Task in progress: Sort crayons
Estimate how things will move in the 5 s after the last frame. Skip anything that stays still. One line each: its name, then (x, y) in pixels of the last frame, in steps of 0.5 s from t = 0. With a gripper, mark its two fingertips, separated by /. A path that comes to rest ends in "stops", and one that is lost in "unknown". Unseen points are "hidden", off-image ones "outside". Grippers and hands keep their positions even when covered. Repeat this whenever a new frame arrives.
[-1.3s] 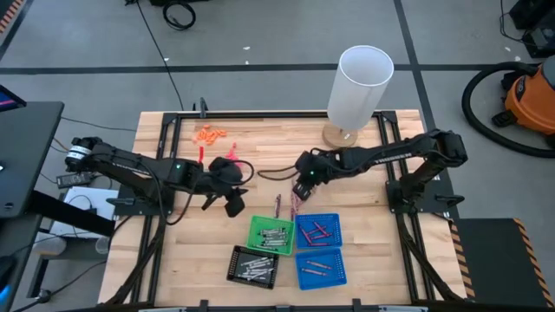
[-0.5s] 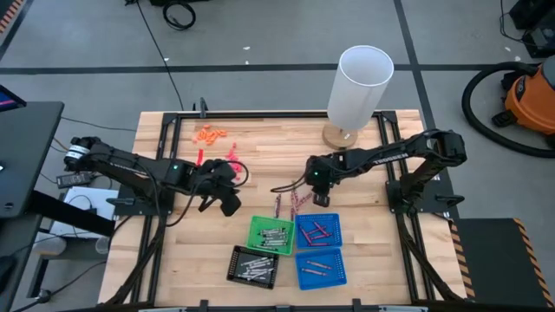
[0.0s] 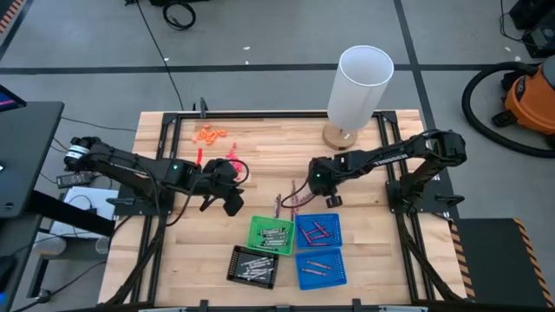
peach crayon: hidden hidden hidden hidden hidden hidden hidden (314, 257) (315, 262) (316, 269) (316, 272)
peach crayon: (293, 190) (292, 186) (291, 182) stops
robot's left gripper: (240, 184)/(244, 190) (240, 184)/(245, 190) (240, 184)/(245, 190) (240, 184)/(245, 190) (240, 184)/(245, 189) (238, 182)/(242, 188) (238, 182)/(242, 188) (239, 180)/(243, 186) (240, 180)/(244, 186) (245, 179)/(248, 186) (263, 152)/(266, 160)
robot's right gripper: (318, 191)/(316, 186) (318, 191)/(315, 186) (317, 190)/(315, 187) (317, 189)/(316, 188) (309, 186)/(309, 185) (305, 192)/(304, 190) (319, 222)/(319, 221) (328, 251)/(327, 249) (326, 261)/(326, 259) (325, 262)/(326, 258) (306, 222)/(307, 218)

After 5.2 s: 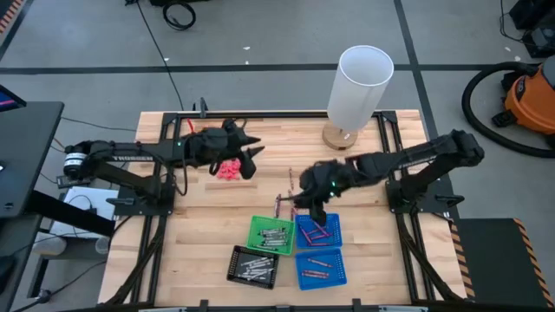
robot's left gripper: (261, 140)/(265, 147) (265, 142)/(269, 148) (251, 179)/(255, 183) (262, 187)/(267, 191) (262, 179)/(266, 185) (247, 171)/(250, 178) (239, 163)/(243, 169) (236, 160)/(239, 166) (230, 152)/(233, 159) (231, 155)/(234, 162) (232, 159)/(235, 165)
robot's right gripper: (294, 206)/(295, 202) (292, 178)/(292, 174) (298, 171)/(299, 167) (298, 170)/(299, 166) (308, 166)/(309, 163) (296, 168)/(299, 163) (289, 175)/(294, 167) (288, 176)/(296, 167) (286, 181)/(293, 172) (288, 185)/(293, 178) (288, 181)/(289, 179)

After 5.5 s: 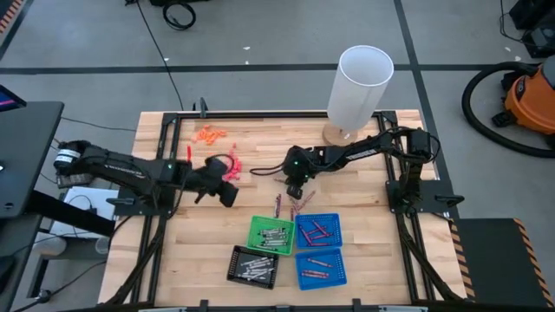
peach crayon: (285, 182) (277, 184) hidden hidden (319, 263) (324, 256) (329, 252) (322, 261) (323, 268) stops
robot's left gripper: (234, 185)/(238, 189) (243, 198)/(245, 204) (231, 198)/(233, 205) (234, 196)/(235, 203) (240, 189)/(241, 197) (238, 176)/(240, 184) (244, 182)/(245, 189) (253, 212)/(253, 220) (246, 225)/(245, 231) (244, 218)/(245, 223) (244, 206)/(246, 210)
robot's right gripper: (286, 183)/(286, 182) (278, 184)/(279, 183) (285, 211)/(285, 210) (293, 229)/(293, 228) (317, 244)/(317, 242) (321, 235)/(321, 234) (337, 252)/(337, 250) (326, 264)/(325, 262) (325, 270)/(325, 266) (301, 231)/(303, 226) (306, 200)/(306, 194)

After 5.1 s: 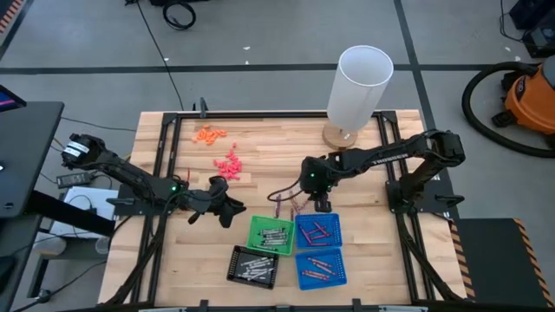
robot's right gripper: (308, 200)/(308, 194) (308, 201)/(305, 194) (312, 203)/(309, 196) (313, 200)/(310, 193) (313, 200)/(311, 193) (313, 198)/(312, 194) (311, 197)/(311, 195) (300, 193)/(299, 191) (290, 192)/(290, 190) (293, 205)/(293, 204) (302, 219)/(302, 217)

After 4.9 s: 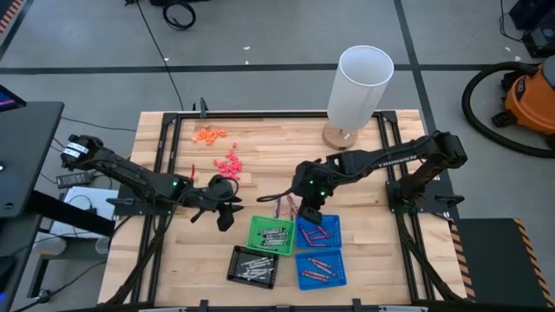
peach crayon: hidden (309, 225) (318, 257) (317, 262) (316, 262) stops
robot's left gripper: (242, 201)/(244, 208) (241, 204)/(244, 210) (241, 204)/(244, 209) (241, 204)/(244, 210) (245, 198)/(248, 202) (245, 192)/(249, 196) stops
robot's right gripper: (299, 216)/(299, 214) (315, 227)/(315, 226) (324, 257)/(324, 256) (325, 263)/(325, 258) (299, 220)/(301, 214) (294, 202)/(296, 196) (286, 194)/(289, 189) (287, 192)/(291, 187) (290, 188)/(290, 188) (296, 193)/(297, 191) (296, 202)/(299, 197)

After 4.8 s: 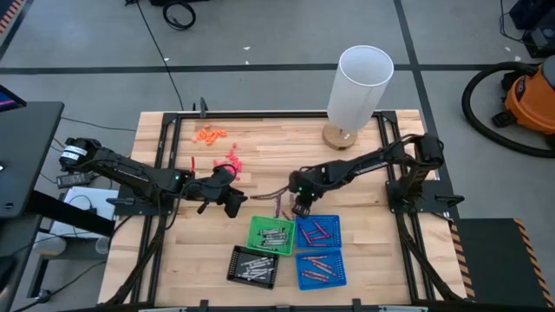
peach crayon: (292, 202) hidden hidden hidden hidden hidden hidden hidden hidden hidden (318, 268)
robot's right gripper: (297, 203)/(300, 198) (294, 203)/(297, 197) (294, 202)/(297, 197) (295, 203)/(297, 199) (295, 199)/(295, 198) (290, 194)/(290, 193) (284, 193)/(285, 192) (291, 242)/(291, 241) (316, 267)/(316, 265) (313, 259)/(314, 254) (289, 216)/(291, 211)

